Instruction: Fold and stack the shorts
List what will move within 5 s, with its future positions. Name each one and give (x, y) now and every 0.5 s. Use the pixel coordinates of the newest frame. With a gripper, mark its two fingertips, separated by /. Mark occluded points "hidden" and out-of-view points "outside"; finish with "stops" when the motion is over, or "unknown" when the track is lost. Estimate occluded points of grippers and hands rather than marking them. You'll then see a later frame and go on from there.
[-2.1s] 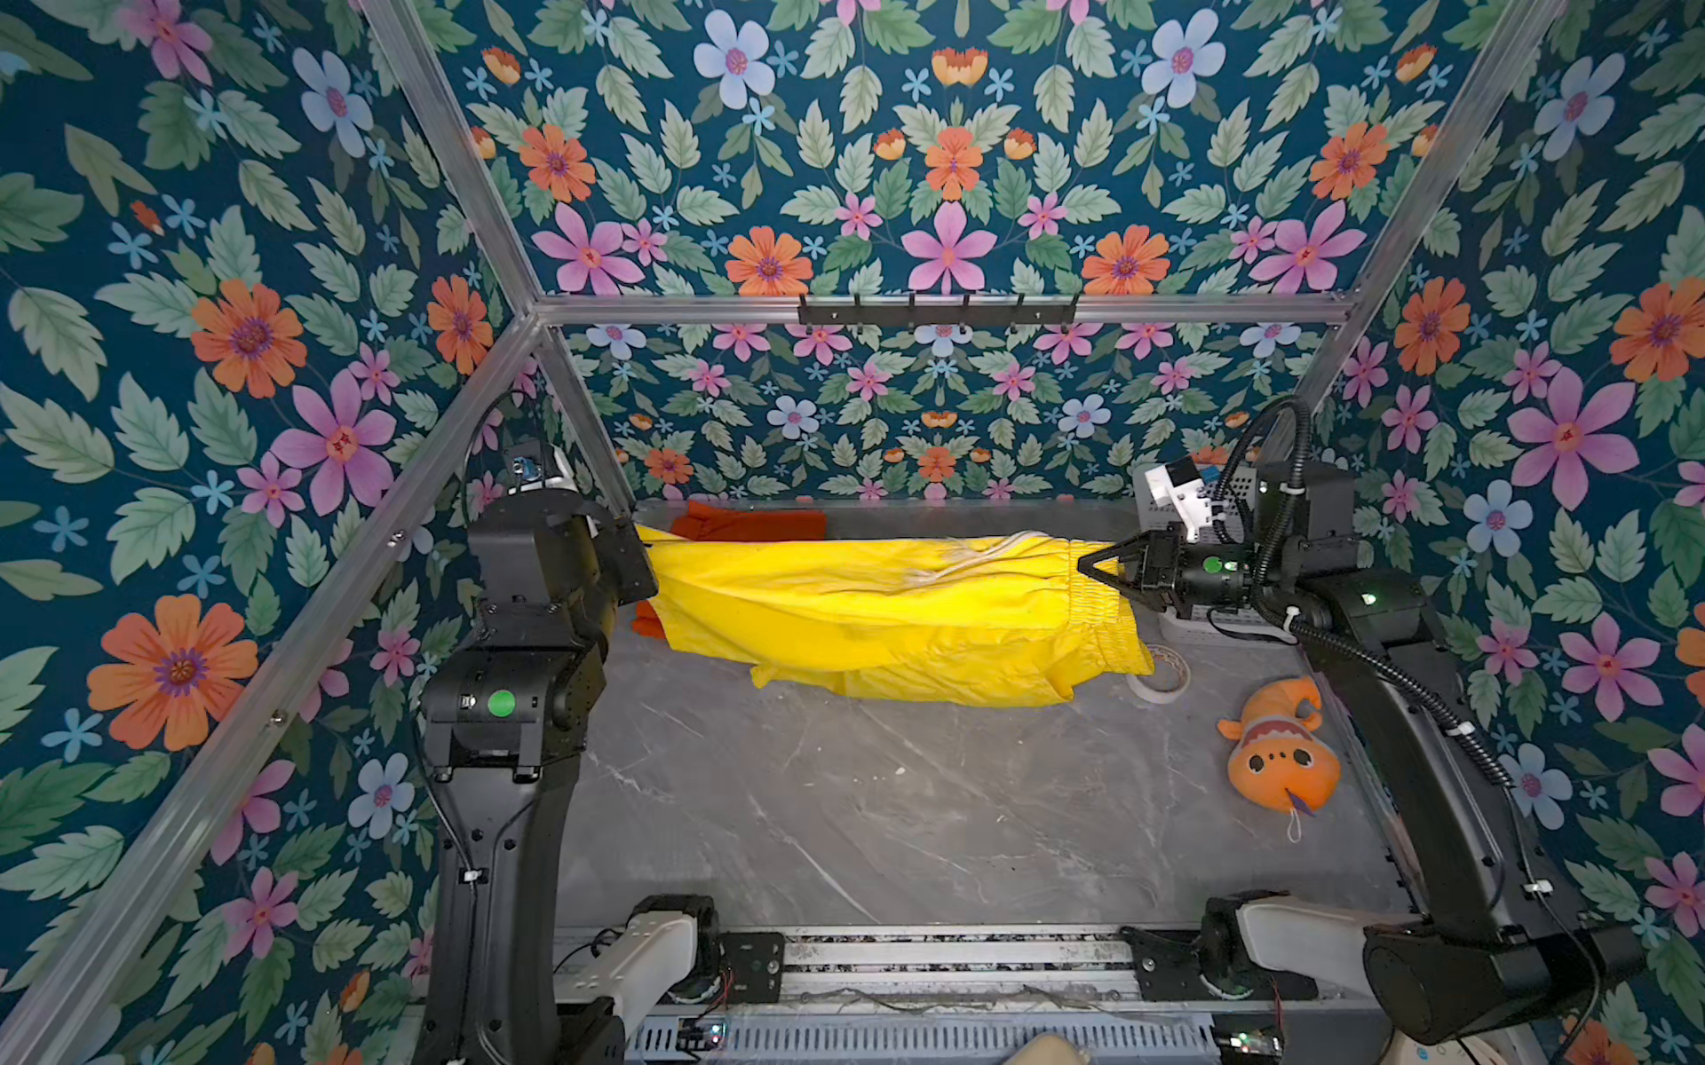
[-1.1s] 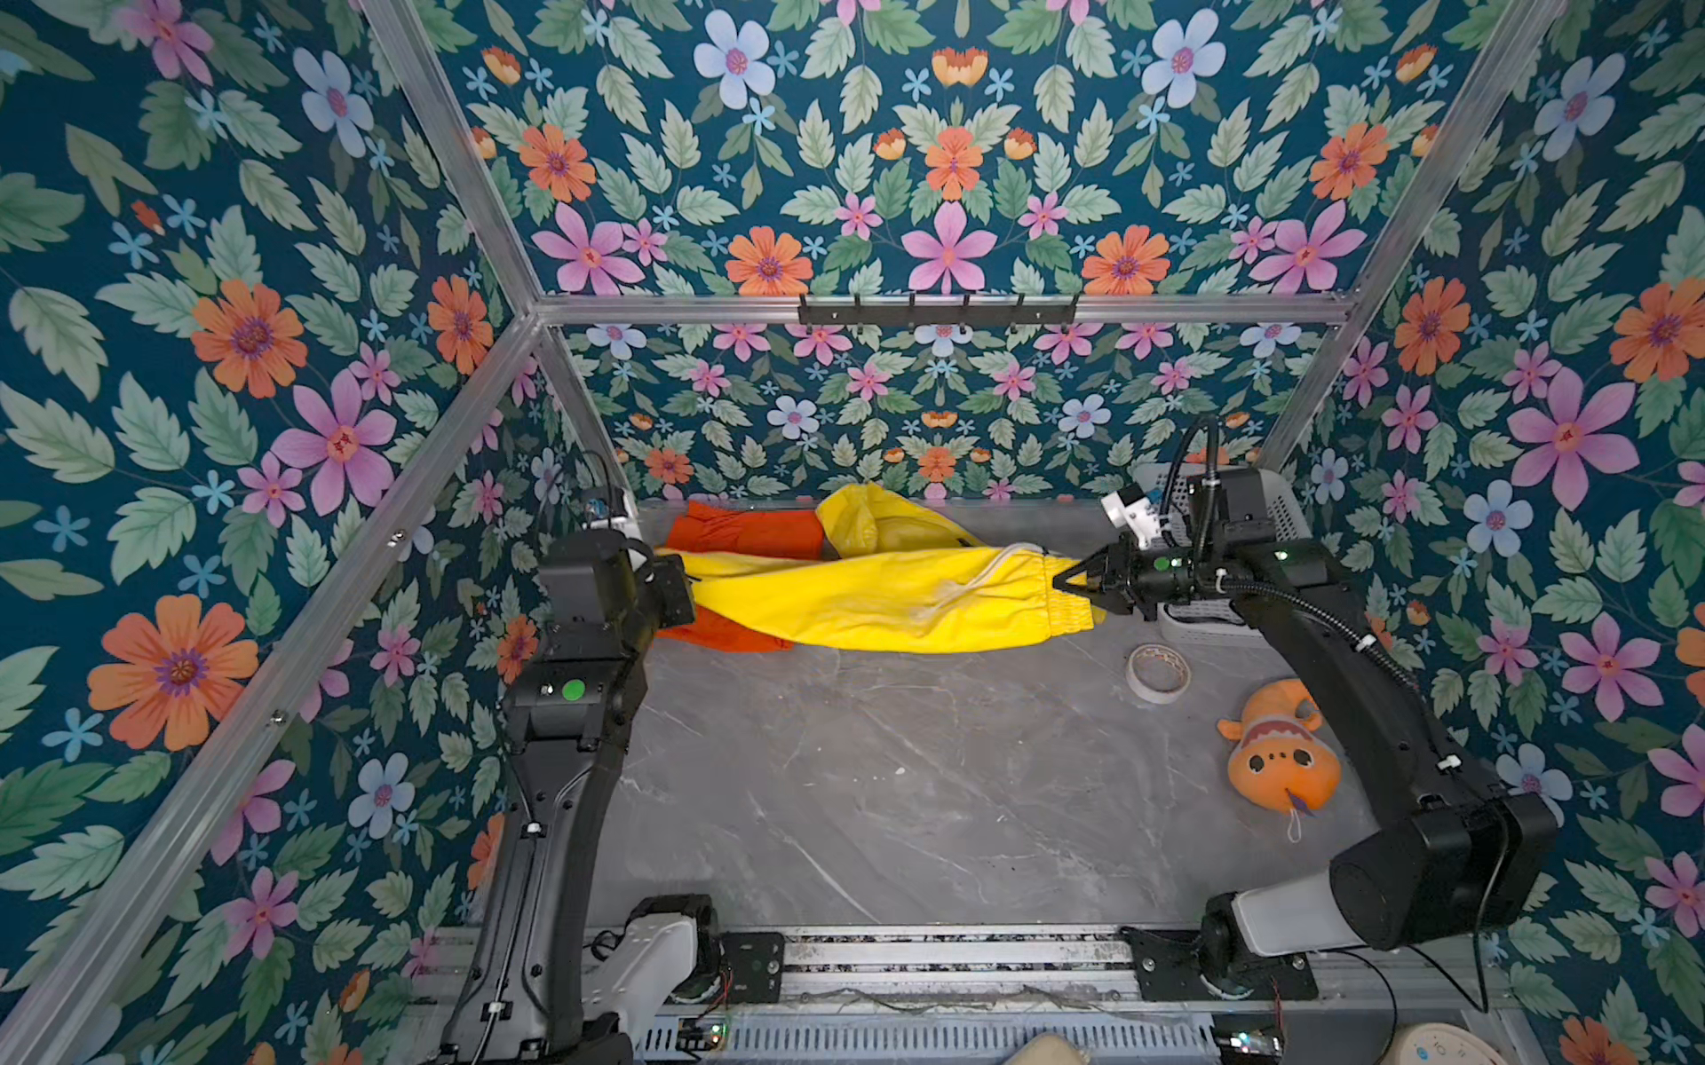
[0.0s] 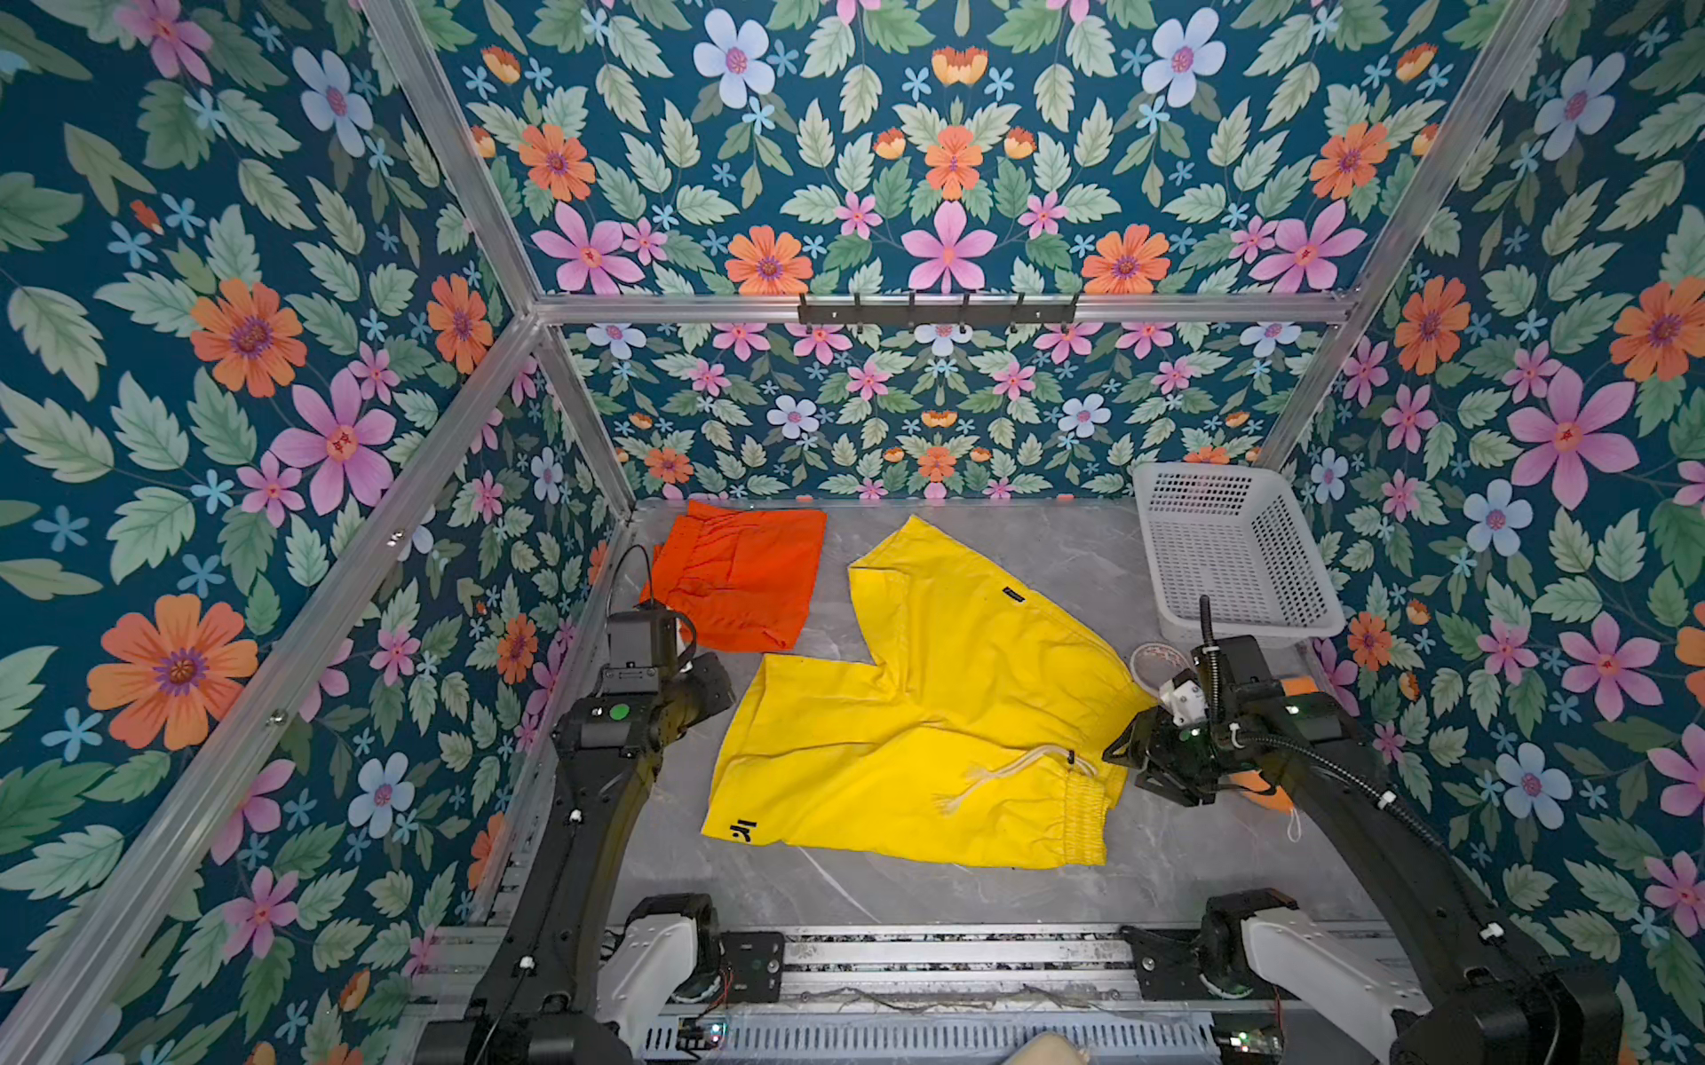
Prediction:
robot's left gripper: (705, 690)/(729, 679) (848, 631)/(867, 627) (875, 673)/(893, 669) (852, 667)/(871, 662) (757, 712)/(772, 703) (757, 725)/(770, 717) (768, 725)/(768, 725) (752, 649)/(752, 649) (751, 651)/(757, 646) (731, 664)/(748, 652) (769, 726)/(782, 713)
robot's right gripper: (1101, 757)/(1130, 780) (1040, 740)/(1069, 756) (1065, 803)/(1097, 823) (1086, 717)/(1118, 735) (1032, 737)/(1061, 746) (1024, 753)/(1052, 763) (1026, 754)/(1055, 766) (1032, 753)/(1059, 769) (1034, 724)/(1064, 741) (989, 725)/(1023, 731) (986, 765)/(1019, 773)

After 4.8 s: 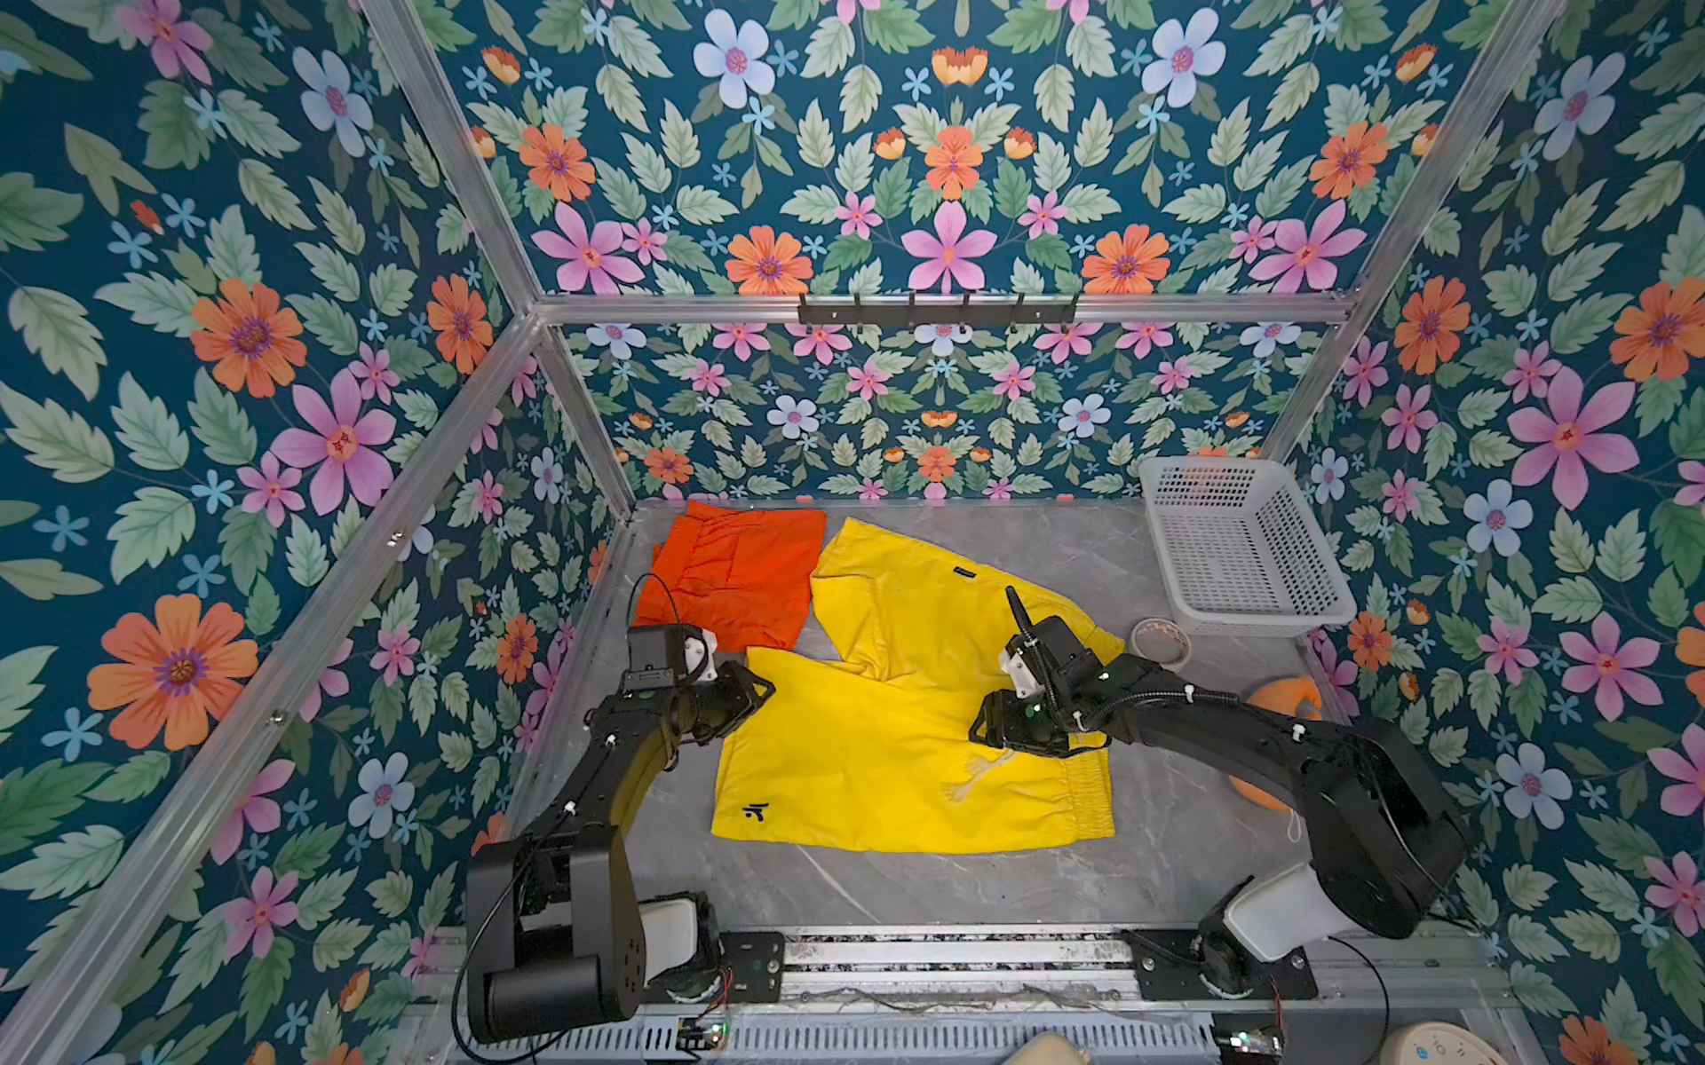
yellow shorts: (916, 703) (924, 708) (947, 733) (948, 735) (948, 735) (948, 735) (948, 735) (950, 731) stops
robot's left gripper: (758, 701)/(772, 688) (775, 751)/(788, 738) (773, 647)/(790, 635) (825, 573)/(848, 572) (847, 595)/(869, 601) (858, 602)/(874, 608) (866, 605)/(867, 605) (856, 592)/(856, 592) (797, 647)/(797, 647) (757, 666)/(784, 668) (776, 639)/(799, 637)
robot's right gripper: (971, 737)/(1004, 743) (1009, 770)/(1041, 783) (1040, 718)/(1072, 731) (982, 665)/(1012, 673) (960, 657)/(988, 665) (954, 643)/(981, 652) (925, 600)/(949, 610) (950, 591)/(973, 604) (958, 586)/(981, 599) (959, 585)/(983, 599) (936, 577)/(961, 589)

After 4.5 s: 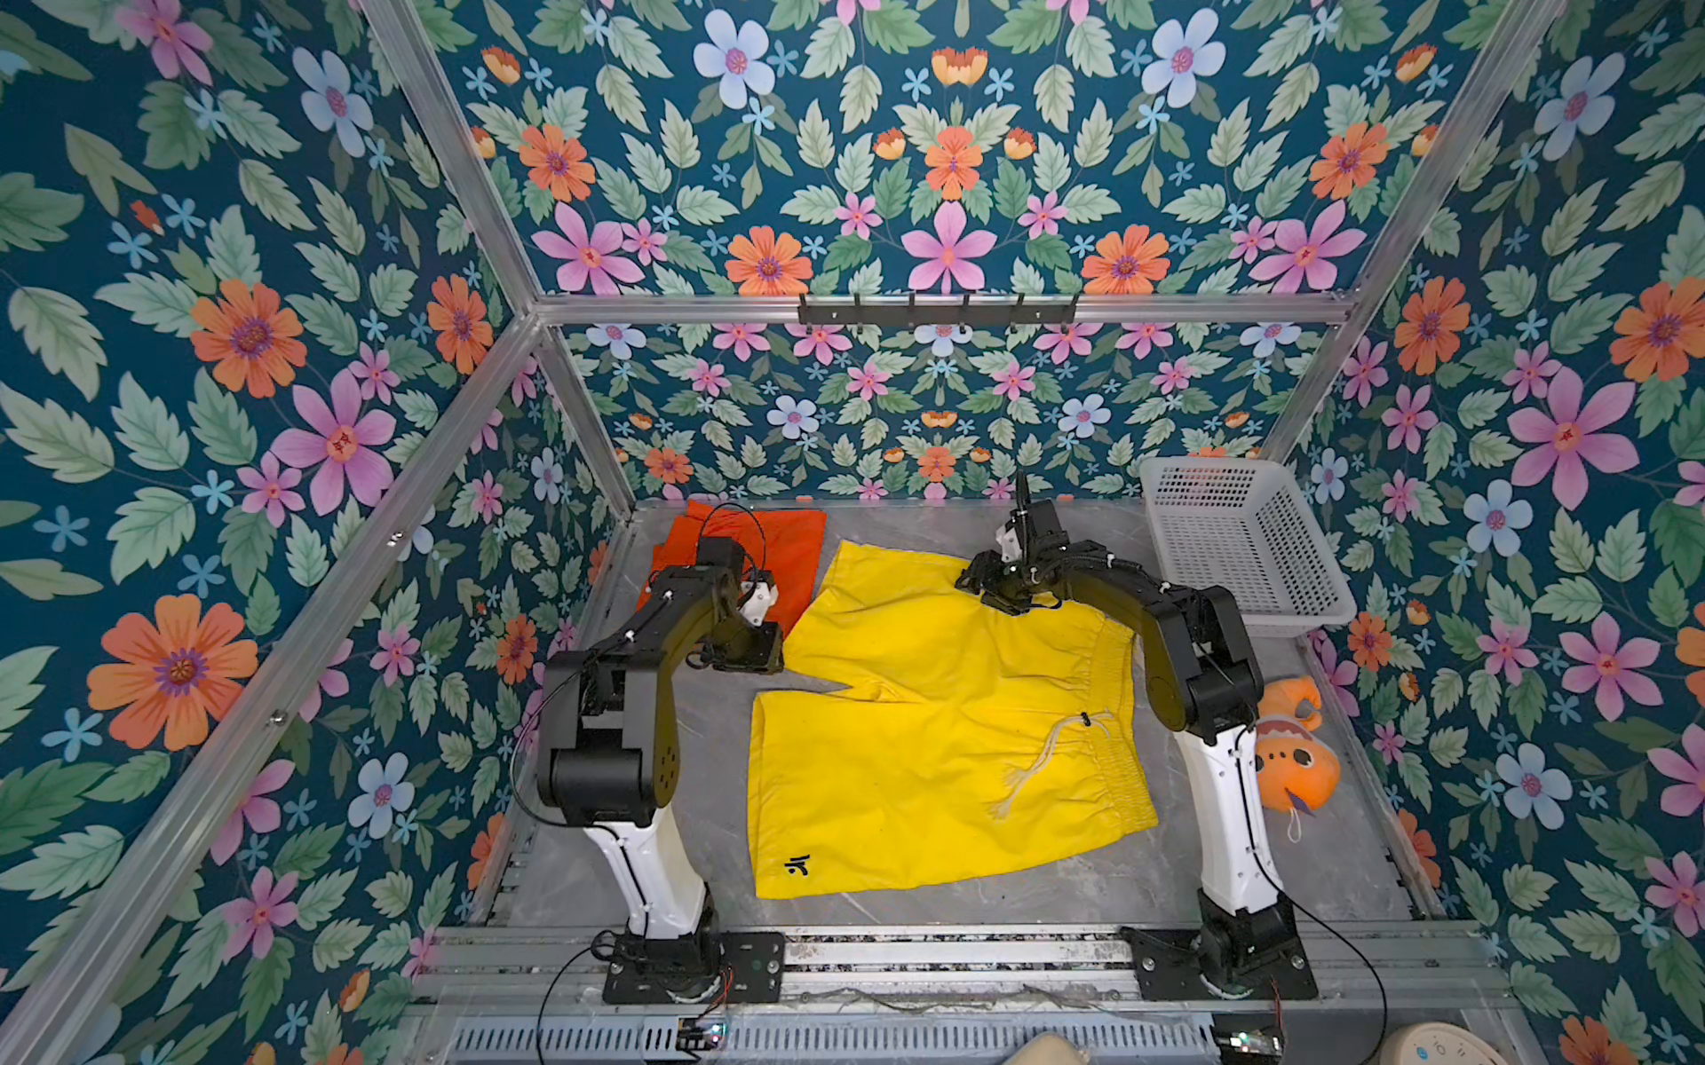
robot's left gripper: (757, 666)/(784, 668) (776, 639)/(799, 637) (779, 647)/(797, 643) (795, 641)/(795, 641) (773, 652)/(775, 651) (795, 617)/(810, 616) (905, 648)/(919, 648) (859, 683)/(873, 682) (814, 648)/(835, 646) (803, 741)/(827, 730) (800, 749)/(825, 735)
robot's right gripper: (959, 585)/(983, 599) (936, 577)/(961, 589) (928, 601)/(952, 612) (929, 603)/(953, 615) (938, 592)/(961, 605) (934, 580)/(958, 591) (964, 657)/(990, 670) (981, 687)/(1006, 701) (1000, 652)/(1033, 671) (1138, 750)/(1176, 792) (1126, 786)/(1157, 832)

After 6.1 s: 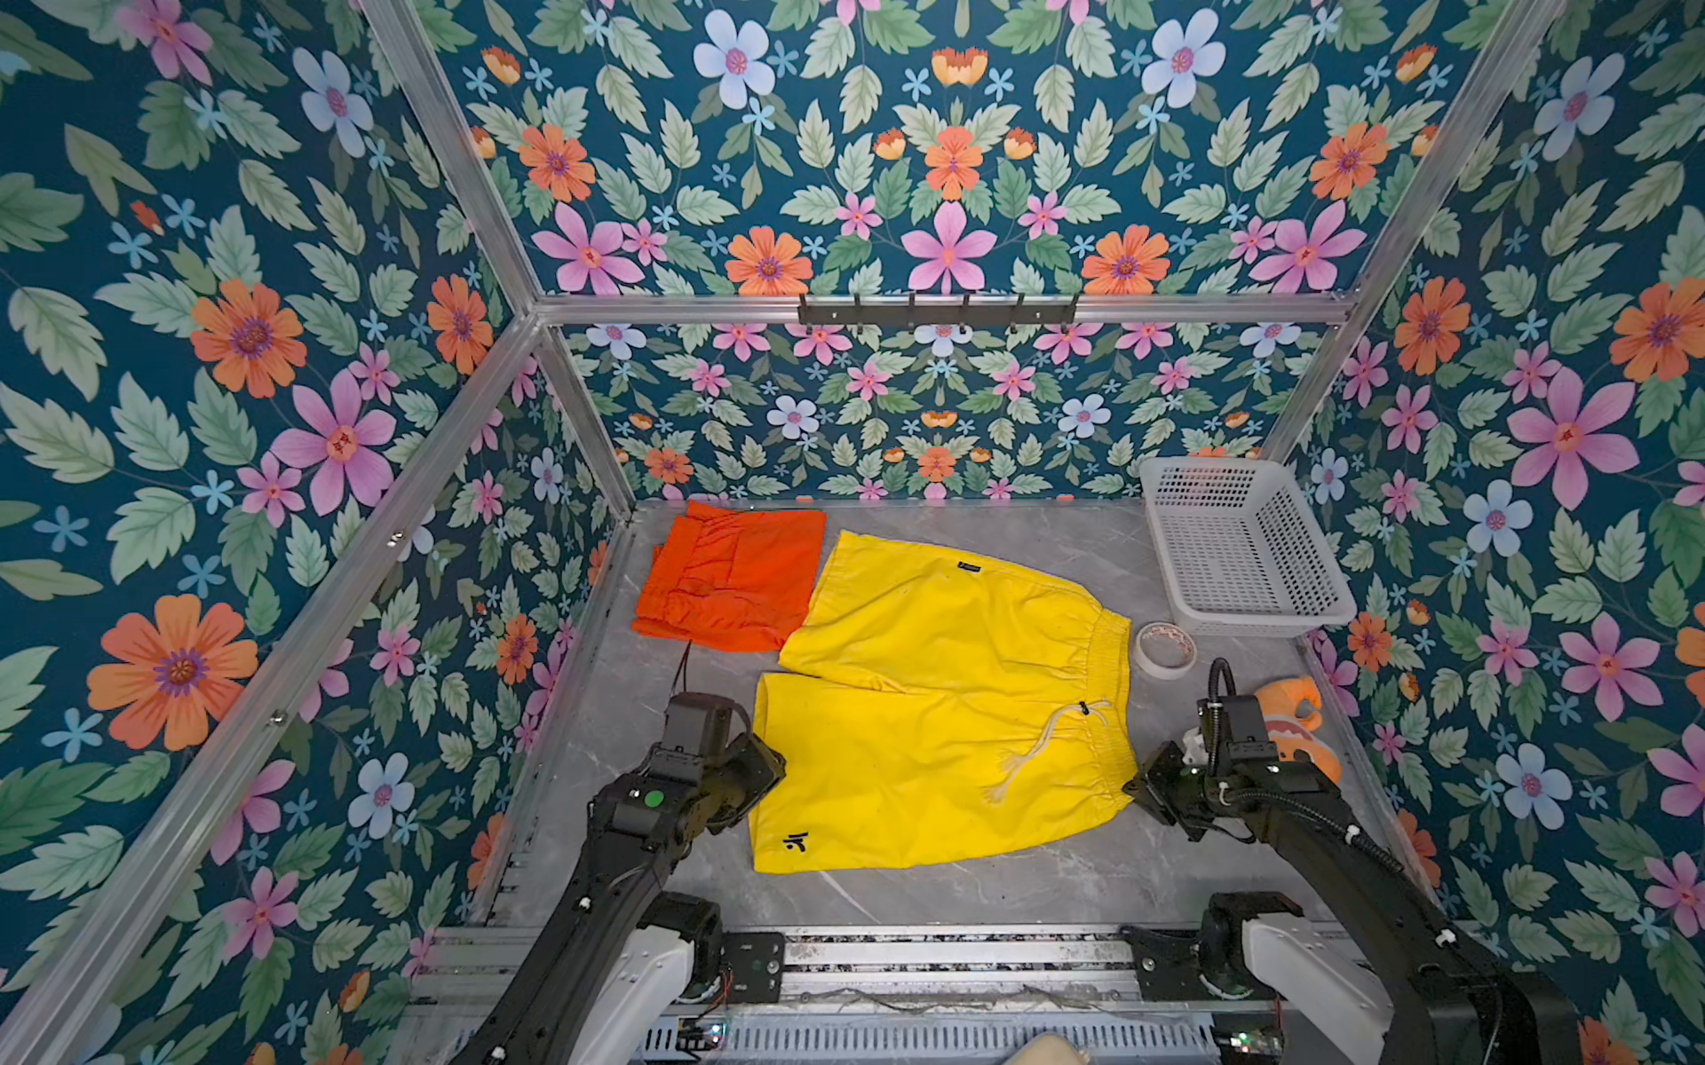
yellow shorts: (940, 706) (940, 706) (940, 706) (947, 693) (954, 671) (954, 663) (960, 656) (964, 637) stops
robot's left gripper: (761, 785)/(785, 762) (753, 862)/(780, 826) (769, 875)/(785, 850) (761, 813)/(761, 813) (724, 709)/(724, 709) (752, 586)/(752, 586) (787, 529)/(787, 529) (789, 516)/(789, 516) (806, 509)/(806, 509) (832, 498)/(832, 498) (860, 513)/(861, 513)
robot's right gripper: (1122, 789)/(1125, 794) (1125, 788)/(1128, 793) (1125, 788)/(1130, 793) (1134, 782)/(1138, 787) (1150, 773)/(1154, 778) (1155, 721)/(1159, 723) (1150, 711)/(1153, 713) (1152, 697)/(1155, 699) stops

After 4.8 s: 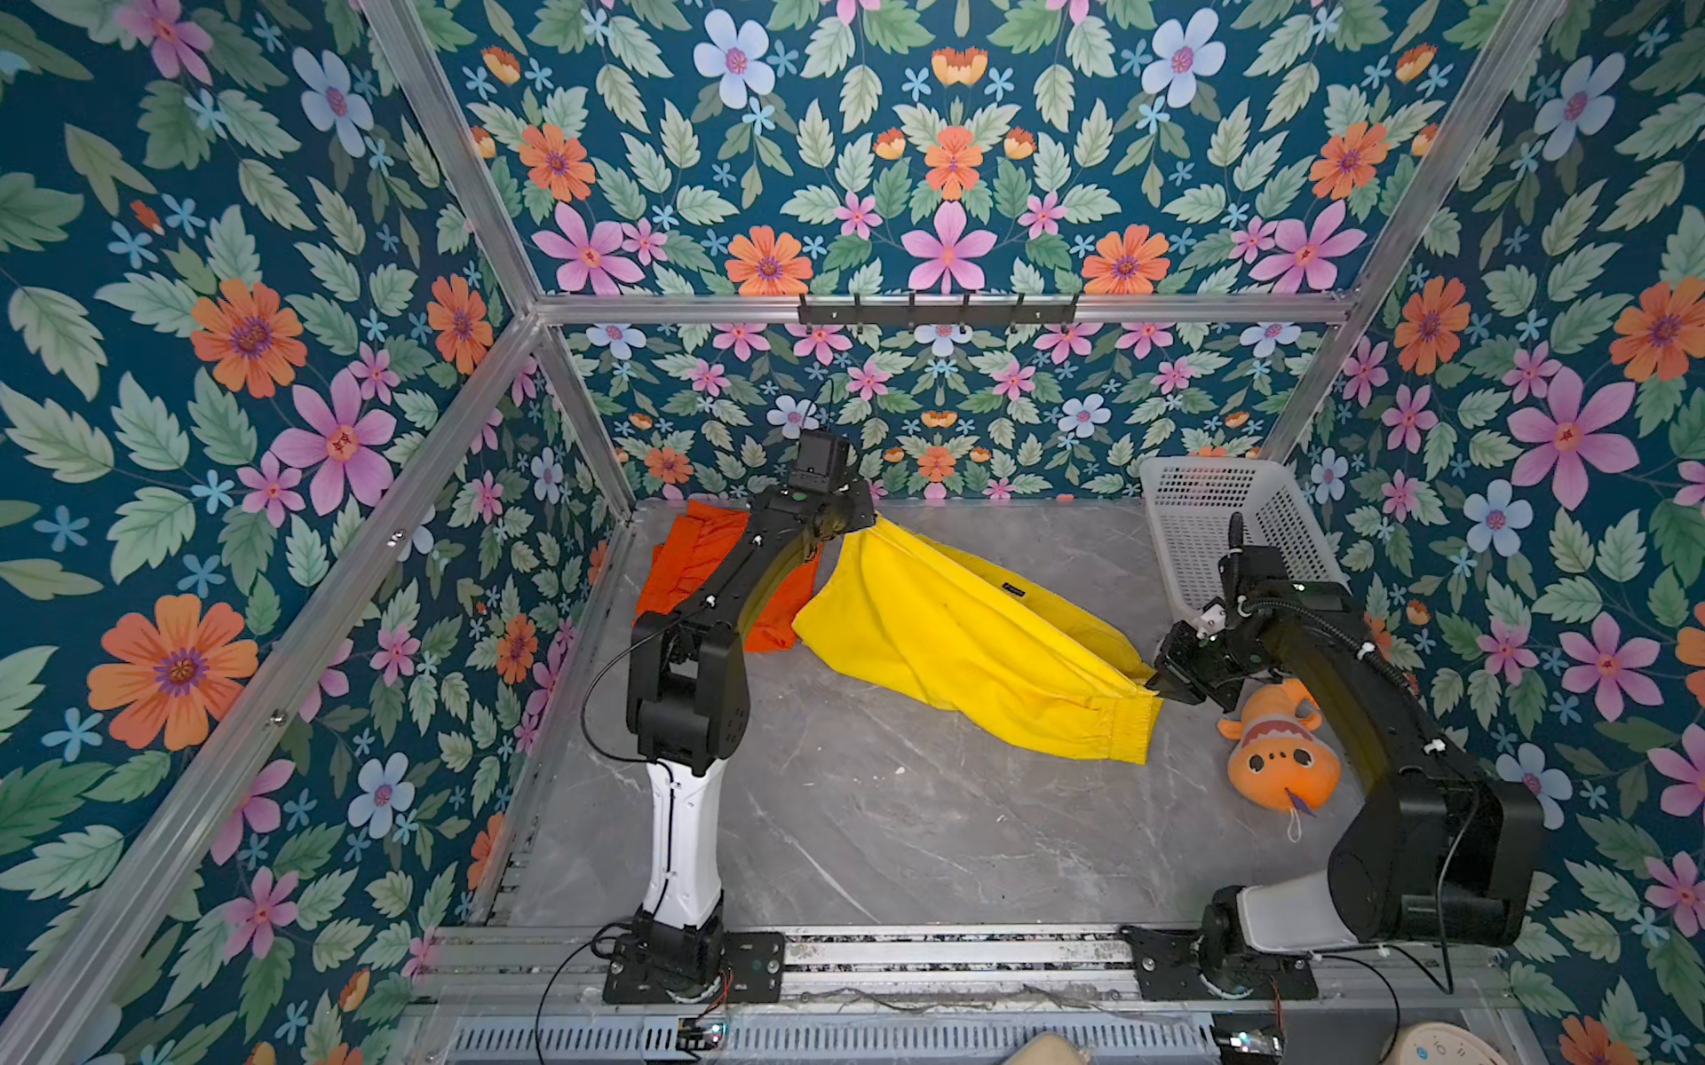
yellow shorts: (975, 642) (980, 643) (983, 644) (983, 644) (992, 657) (1004, 681) stops
robot's left gripper: (852, 507)/(852, 507) (853, 513)/(880, 507) (850, 541)/(877, 537) (863, 609)/(887, 605) (852, 627)/(877, 622) (834, 662)/(862, 657) (905, 618)/(928, 617) (925, 610)/(948, 609) (893, 583)/(915, 580) (993, 600)/(1020, 619) (1158, 722)/(1171, 764)
robot's right gripper: (1149, 688)/(1151, 691) (1155, 657)/(1177, 681) (1126, 640)/(1153, 660) (1071, 701)/(1095, 716) (1103, 735)/(1127, 755) (1121, 745)/(1149, 767) (1071, 690)/(1097, 704) (1053, 717)/(1079, 731) (1056, 702)/(1086, 718) (1182, 685)/(1204, 716) (1242, 692)/(1249, 729)

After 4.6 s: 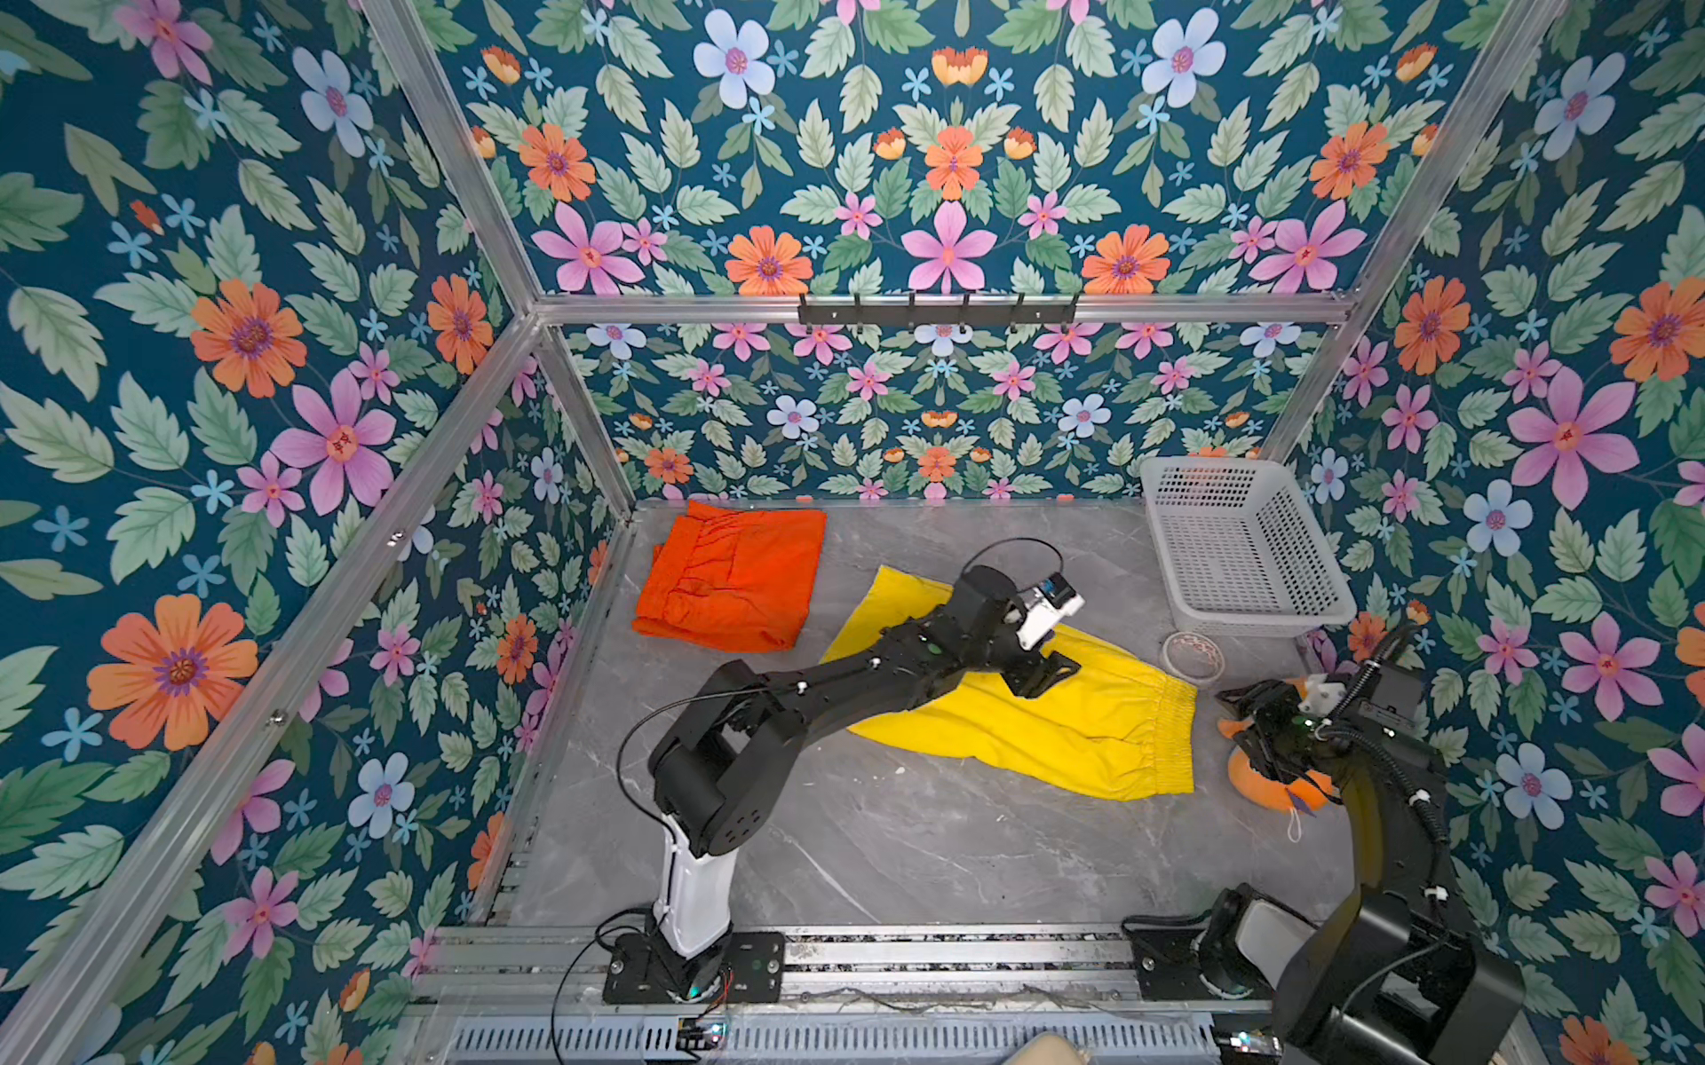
yellow shorts: (1002, 687) (999, 687) (1003, 686) (978, 675) (973, 674) (972, 674) (1001, 682) (1030, 689) (1038, 678) (1023, 676) (1002, 676)
robot's left gripper: (1052, 635)/(1075, 664) (1158, 735)/(1172, 781) (1158, 755)/(1169, 803) (1136, 753)/(1143, 770) (1129, 736)/(1137, 752) (1132, 735)/(1140, 751) (1108, 693)/(1132, 729) (913, 656)/(947, 660) (877, 686)/(903, 681) (898, 698)/(909, 695) (911, 699)/(913, 699)
robot's right gripper: (1215, 694)/(1230, 730) (1243, 692)/(1248, 728) (1236, 696)/(1240, 732) (1220, 685)/(1227, 721) (1169, 696)/(1182, 740) (1141, 705)/(1151, 750) (1152, 704)/(1155, 712) (1180, 661)/(1186, 666) (1167, 612)/(1176, 615) (1096, 604)/(1105, 604) (1015, 604)/(1022, 602)

